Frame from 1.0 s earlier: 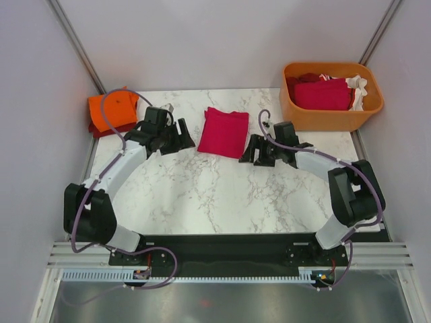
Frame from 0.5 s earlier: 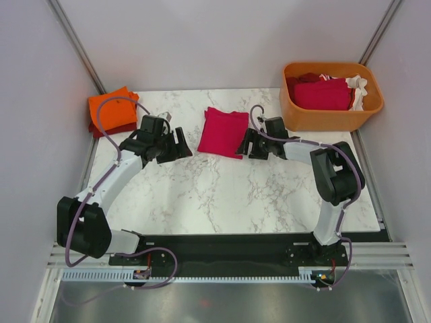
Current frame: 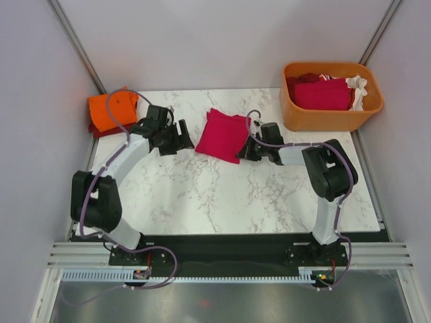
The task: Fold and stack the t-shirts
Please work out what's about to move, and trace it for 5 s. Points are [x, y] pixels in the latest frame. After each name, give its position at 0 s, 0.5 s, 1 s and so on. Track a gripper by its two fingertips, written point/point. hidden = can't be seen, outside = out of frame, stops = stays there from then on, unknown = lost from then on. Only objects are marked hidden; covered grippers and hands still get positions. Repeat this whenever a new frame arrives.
folded crimson t-shirt: [223, 136] [231, 149] [231, 149] [231, 149] [234, 151] [213, 133] [181, 112] [154, 99] [134, 97] [119, 103] [120, 109]
robot's left gripper: [177, 152]/[193, 147] [201, 155]/[216, 151] [208, 149]/[222, 145] [210, 143]/[220, 141] [225, 146]/[225, 146] [200, 125]/[200, 125] [174, 100]/[174, 100] [145, 83]/[145, 83] [123, 81]/[123, 81] [102, 92]/[102, 92] [86, 108]/[96, 99]
robot's right gripper: [238, 157]/[238, 157] [248, 166]/[267, 169] [256, 170]/[276, 172] [256, 171]/[276, 173] [257, 172]/[277, 174] [257, 170]/[276, 171] [257, 170]/[276, 170] [257, 173]/[276, 172] [257, 174]/[275, 173] [256, 176]/[274, 175] [256, 180]/[274, 180]

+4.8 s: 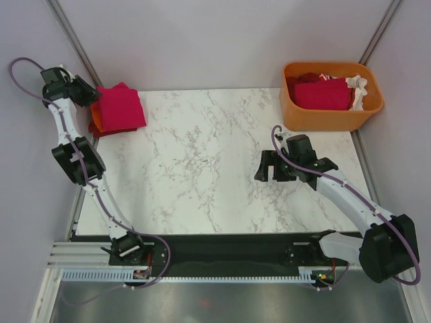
robot's left gripper: [96, 98]/[100, 95] [78, 116]/[90, 106] [71, 136]/[75, 125] [115, 104]/[118, 101] [104, 100]/[107, 97] [96, 101]/[105, 94] [93, 99]/[106, 89] [81, 64]/[97, 49] [95, 106]/[109, 89] [99, 138]/[119, 129] [157, 175]/[173, 171]
robot's right gripper: [255, 177]/[274, 177] [255, 181]/[273, 180] [254, 178]/[272, 177] [254, 179]/[272, 177] [254, 180]/[272, 179] [254, 181]/[272, 180] [254, 180]/[272, 179] [253, 172]/[271, 170] [253, 168]/[271, 165] [262, 164]/[278, 158] [273, 159]/[291, 153]

